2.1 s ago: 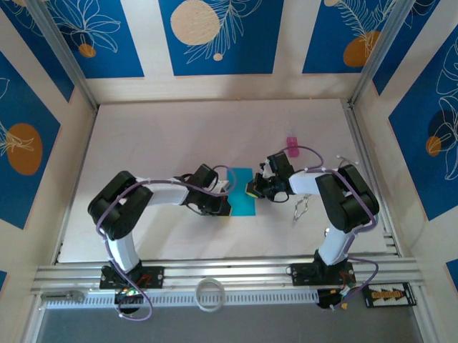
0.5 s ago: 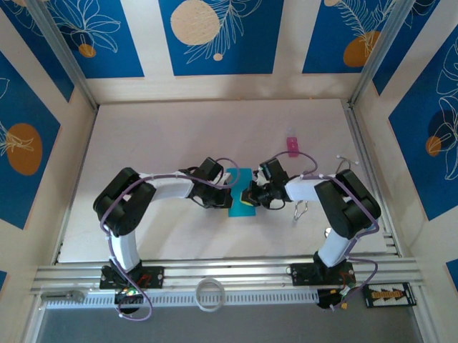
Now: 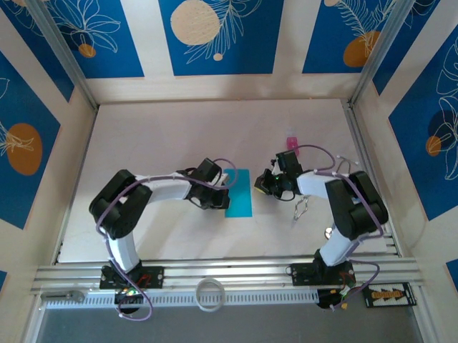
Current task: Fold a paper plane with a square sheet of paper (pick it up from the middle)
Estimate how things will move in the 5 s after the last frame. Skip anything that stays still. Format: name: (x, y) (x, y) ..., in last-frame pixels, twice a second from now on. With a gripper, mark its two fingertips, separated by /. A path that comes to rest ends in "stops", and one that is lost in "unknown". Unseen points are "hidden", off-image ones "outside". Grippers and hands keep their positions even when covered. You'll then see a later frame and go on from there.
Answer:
turquoise sheet of paper: (238, 193) (235, 194) (235, 194) (237, 195) (237, 194) (236, 194) (235, 194) (235, 194) (235, 193) (235, 191) (251, 185)
robot's left gripper: (227, 207)/(227, 207) (230, 185)/(232, 185) (228, 197)/(228, 197) (227, 201)/(227, 201) (229, 201)/(229, 201) (228, 202)/(228, 202) (228, 202)/(228, 202) (228, 202)/(228, 202) (228, 202)/(229, 202) (224, 190)/(227, 190) (194, 175)/(198, 172)
robot's right gripper: (255, 186)/(256, 186) (253, 193)/(258, 196) (246, 210)/(252, 213) (247, 213)/(252, 217) (242, 209)/(249, 213) (239, 195)/(246, 200) (239, 192)/(246, 197) (242, 193)/(247, 197) (242, 190)/(245, 193) (245, 187)/(245, 188) (261, 169)/(261, 169)

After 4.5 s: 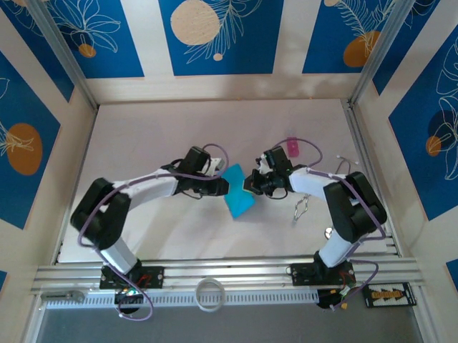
turquoise sheet of paper: (235, 191) (251, 185) (256, 185) (245, 190) (236, 195) (234, 196) (232, 197) stops
robot's left gripper: (224, 191)/(228, 191) (194, 175)/(198, 172) (171, 172)/(175, 169) (168, 173)/(171, 171) (201, 176)/(201, 176) (225, 179)/(225, 179) (232, 192)/(232, 192) stops
robot's right gripper: (245, 188)/(245, 188) (260, 169)/(261, 169) (249, 182)/(250, 181) (224, 191)/(233, 190) (246, 190)/(247, 191) (244, 194)/(244, 195) (238, 197)/(239, 197) (242, 187)/(243, 187) (239, 186)/(239, 186) (240, 180)/(240, 181) (242, 172)/(243, 173)

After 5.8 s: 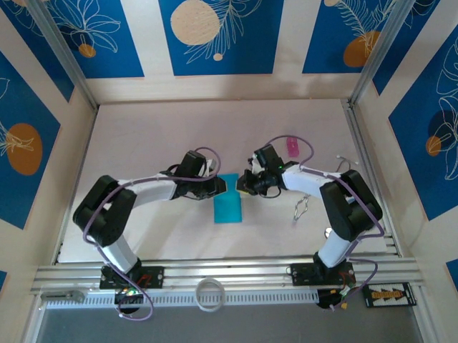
robot's left gripper: (223, 191)/(226, 190) (212, 202)/(217, 200) (210, 207)/(216, 205) (212, 207)/(215, 206) (212, 206)/(216, 204) (213, 206)/(216, 204) (215, 204)/(217, 203) (214, 205)/(214, 205) (212, 204)/(217, 202) (212, 206)/(216, 203) (213, 210)/(217, 207)
robot's right gripper: (238, 188)/(240, 189) (236, 199)/(238, 199) stops

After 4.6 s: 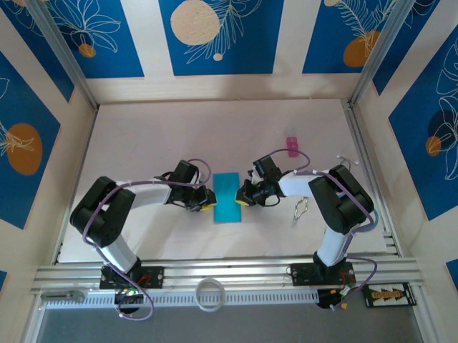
robot's left gripper: (212, 206)/(216, 204) (213, 209)/(217, 207) (215, 207)/(218, 204) (215, 201)/(217, 200) (216, 199)/(216, 199) (215, 197)/(215, 197) (215, 197)/(215, 197) (215, 197)/(215, 197) (215, 197)/(215, 197) (212, 198)/(215, 194) (210, 169)/(214, 167)
robot's right gripper: (237, 200)/(239, 201) (237, 200)/(238, 201) (237, 200)/(238, 201) (237, 200)/(238, 201) (233, 191)/(242, 192) (219, 225)/(224, 217) (217, 216)/(223, 207) (219, 214)/(223, 207) (221, 210)/(223, 207) (224, 206)/(224, 206) (221, 205)/(222, 205)

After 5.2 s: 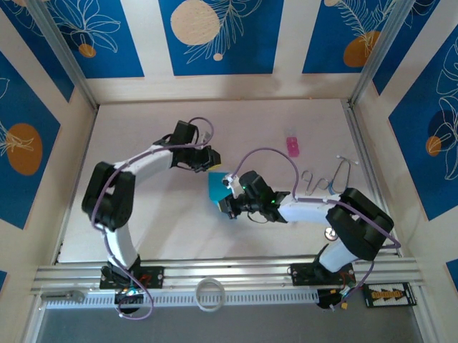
robot's left gripper: (219, 165)/(221, 164) (220, 182)/(221, 181) (219, 186)/(220, 185) stops
robot's right gripper: (219, 204)/(220, 204) (219, 207)/(219, 207) (224, 205)/(224, 205) (229, 203)/(229, 203) stops

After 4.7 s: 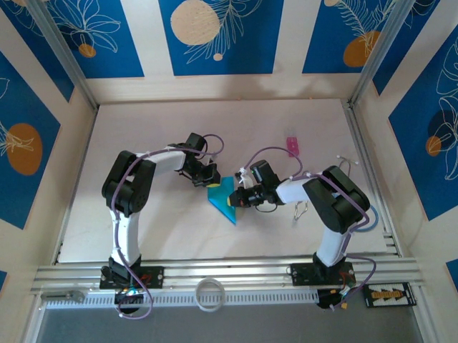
robot's left gripper: (218, 186)/(219, 185) (218, 186)/(219, 185) (218, 185)/(219, 185) (218, 185)/(219, 185) (218, 185)/(219, 185) (215, 182)/(219, 181) (207, 173)/(210, 172) (213, 196)/(214, 196) (220, 199)/(220, 199) (222, 202)/(222, 202) (221, 207)/(221, 207)

